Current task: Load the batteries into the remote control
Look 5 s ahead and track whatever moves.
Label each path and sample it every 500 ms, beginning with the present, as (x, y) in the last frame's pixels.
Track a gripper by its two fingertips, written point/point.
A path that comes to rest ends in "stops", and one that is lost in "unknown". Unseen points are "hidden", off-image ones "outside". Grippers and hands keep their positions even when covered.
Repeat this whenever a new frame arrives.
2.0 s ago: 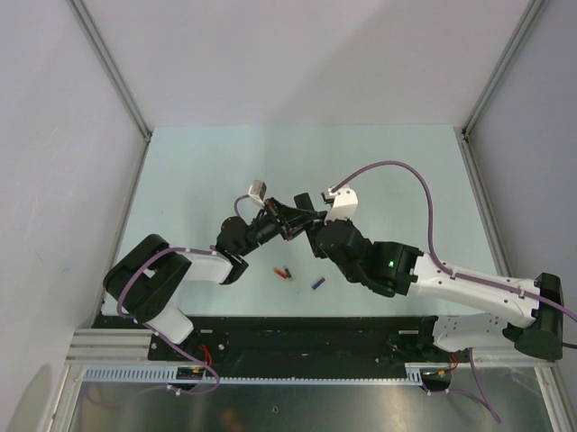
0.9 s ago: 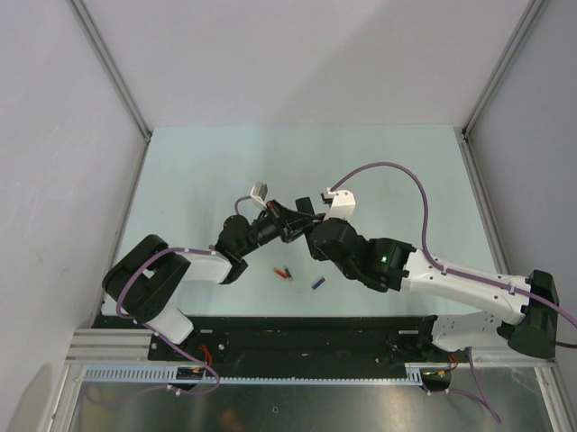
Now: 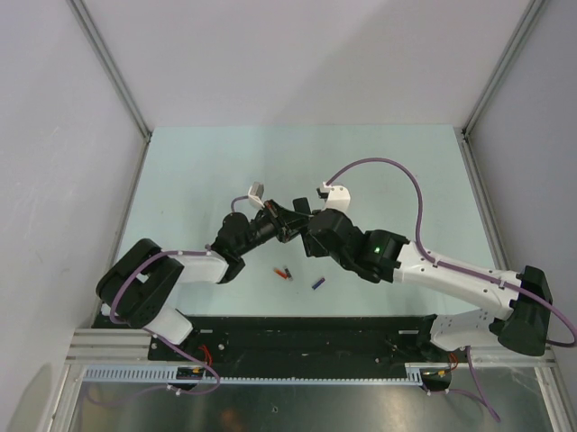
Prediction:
robot's right gripper: (307, 238)/(309, 238) (307, 236)/(310, 236) (301, 235)/(311, 234) (300, 233)/(314, 232) (306, 228)/(322, 226) (326, 217)/(347, 220) (312, 228)/(326, 232) (306, 229)/(315, 233) (307, 232)/(313, 234) (305, 234)/(308, 235) (304, 233)/(307, 234)

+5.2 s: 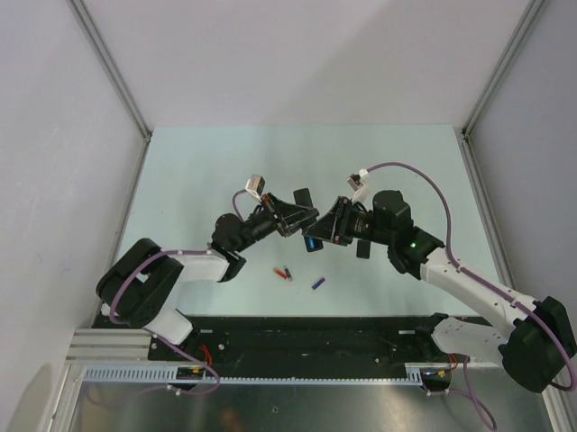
black remote control: (308, 220) (310, 222) (302, 228) (287, 237) (276, 243) (271, 248) (269, 249) (275, 241) (286, 232) (287, 231) (287, 227)
blue battery: (310, 239) (312, 241) (305, 247) (290, 256) (279, 261) (275, 266) (273, 267) (278, 261) (288, 252) (289, 251) (290, 247)
robot's left gripper: (318, 211)/(318, 210) (318, 211)/(318, 210) (319, 212)/(318, 211) (293, 227)/(292, 226) (278, 235)/(278, 235) (274, 238)/(274, 238) (275, 241)/(275, 241) (283, 231)/(283, 231) (296, 222)/(295, 221) (296, 221)/(296, 221) (296, 217)/(296, 217)
robot's right gripper: (303, 233)/(306, 234) (302, 234)/(305, 235) (313, 228)/(324, 231) (323, 249)/(340, 249) (319, 277)/(335, 274) (315, 285)/(331, 284) (312, 252)/(332, 253) (292, 237)/(304, 239) (288, 240)/(296, 242) (289, 236)/(296, 241) (288, 234)/(294, 240)

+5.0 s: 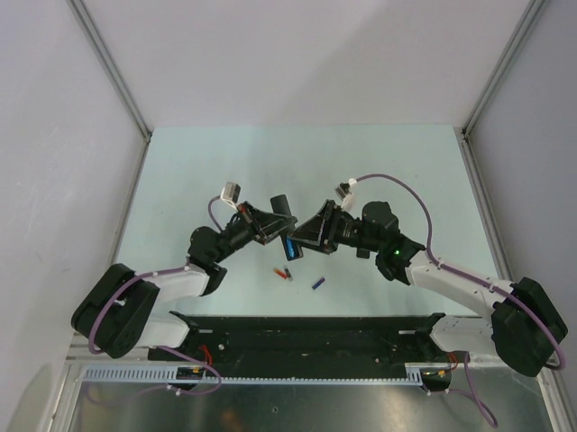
black remote control: (287, 228) (286, 224) (285, 221) (284, 220) (284, 221) (282, 222) (273, 234) (255, 247) (251, 251) stops
blue battery: (290, 247) (291, 244) (291, 242) (291, 241) (291, 241) (288, 241) (278, 253) (261, 268) (257, 272) stops
robot's left gripper: (296, 218)/(296, 217) (295, 214)/(294, 213) (293, 211)/(293, 211) (292, 210)/(292, 209) (292, 210)/(292, 209) (290, 210)/(290, 210) (279, 225)/(279, 225) (262, 236)/(262, 236) (259, 239)/(258, 239) stops
robot's right gripper: (288, 234)/(294, 240) (287, 233)/(293, 240) (286, 231)/(291, 238) (285, 231)/(287, 236) (284, 232)/(286, 235) (289, 232)/(296, 242) (317, 232)/(330, 235) (298, 273)/(312, 269) (282, 267)/(290, 262) (277, 273)/(284, 268) (279, 275)/(284, 272)

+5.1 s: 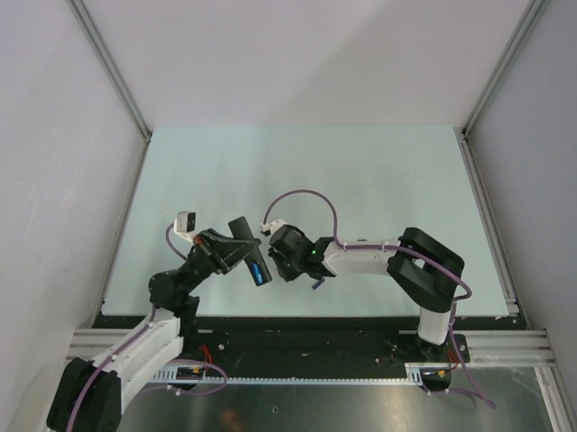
black remote control: (250, 251) (253, 250) (256, 249) (258, 248) (258, 248) (258, 248) (258, 248) (259, 248) (260, 248) (261, 244) (264, 243)
blue battery: (256, 273) (259, 271) (261, 270) (263, 269) (263, 269) (263, 269) (263, 269) (264, 269) (265, 267) (267, 262) (271, 261)
orange-red battery: hidden hidden hidden hidden hidden hidden hidden hidden hidden (333, 262) (321, 275)
robot's left gripper: (258, 239)/(257, 240) (261, 238)/(261, 238) (264, 237)/(264, 237) (265, 237)/(265, 237) (266, 237)/(265, 237) (266, 237)/(265, 237) (266, 237)/(265, 237) (266, 237)/(265, 237) (267, 237)/(267, 236) (269, 232)/(269, 232) (282, 227)/(282, 227)
robot's right gripper: (281, 273)/(283, 272) (290, 254)/(291, 253) (319, 240)/(319, 240) (323, 250)/(324, 249) (322, 253)/(328, 251) (324, 255)/(328, 254) (323, 256)/(329, 254) (325, 254)/(327, 254) (320, 250)/(320, 250) (336, 274)/(336, 274) (311, 280)/(311, 280)

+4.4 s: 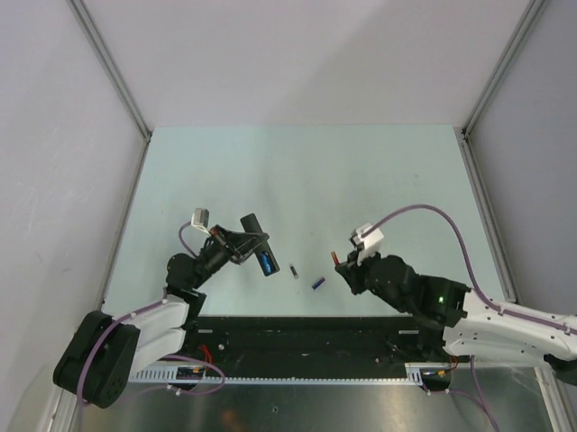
black remote control: (260, 245) (263, 243) (267, 241) (270, 240) (271, 240) (275, 240) (280, 244) (283, 247) (285, 251) (288, 253) (290, 254)
blue battery: (266, 263) (270, 261) (275, 260) (278, 259) (280, 259) (282, 258) (286, 263) (288, 265) (290, 269) (292, 271) (293, 272)
orange-red battery: (335, 259) (323, 272) (312, 284) (302, 268) (295, 233) (293, 266) (293, 264) (295, 264) (297, 268) (298, 272) (299, 272)
robot's left gripper: (267, 234)/(267, 233) (281, 228)/(281, 227) (279, 227)/(279, 227) (273, 228)/(273, 228) (278, 229)/(279, 229) (283, 229)/(283, 229) (288, 234)/(288, 234) (291, 238)/(291, 237) (293, 242)/(293, 242) (295, 243)/(295, 242) (298, 246)/(298, 245)
robot's right gripper: (338, 266)/(338, 266) (314, 276)/(314, 276) (312, 296)/(312, 296) (311, 284)/(311, 284) (297, 242)/(297, 242) (301, 274)/(301, 274) (300, 272)/(300, 272) (302, 271)/(302, 271) (303, 274)/(303, 274) (303, 279)/(303, 279) (305, 280)/(305, 280)

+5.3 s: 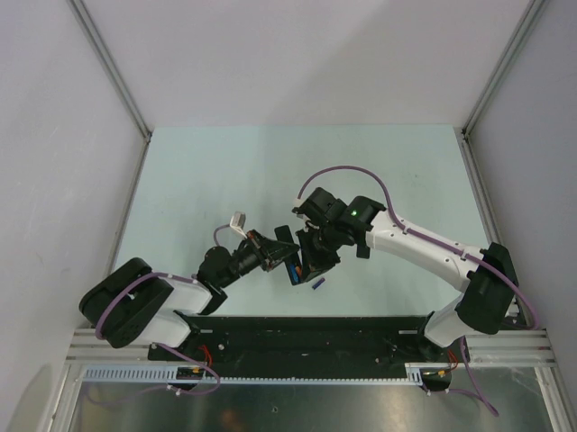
black remote control: (290, 255) (290, 254) (290, 253) (289, 252) (289, 251) (291, 251) (292, 253) (292, 251) (295, 238) (296, 233) (295, 231)
blue battery: (294, 273) (294, 272) (295, 271) (295, 270) (296, 269) (296, 269) (297, 271) (297, 269) (299, 256) (300, 250) (300, 249)
orange-red battery: (299, 272) (299, 269) (299, 268) (298, 267) (299, 266) (302, 268) (303, 270) (302, 267) (304, 255) (305, 248) (304, 247)
robot's left gripper: (299, 246)/(299, 246) (298, 245)/(299, 245) (298, 245)/(298, 244) (297, 244)/(297, 243) (297, 243)/(297, 242) (298, 242)/(298, 242) (299, 245)/(299, 244) (301, 244)/(301, 243) (303, 225)/(303, 224) (304, 221)/(304, 220) (303, 220)/(302, 219)
robot's right gripper: (305, 279)/(305, 279) (304, 276)/(304, 276) (304, 274)/(304, 274) (303, 273)/(305, 272) (302, 271)/(307, 270) (301, 269)/(309, 267) (300, 265)/(313, 262) (298, 250)/(312, 244) (306, 253)/(325, 238) (308, 256)/(318, 242) (305, 256)/(313, 243)

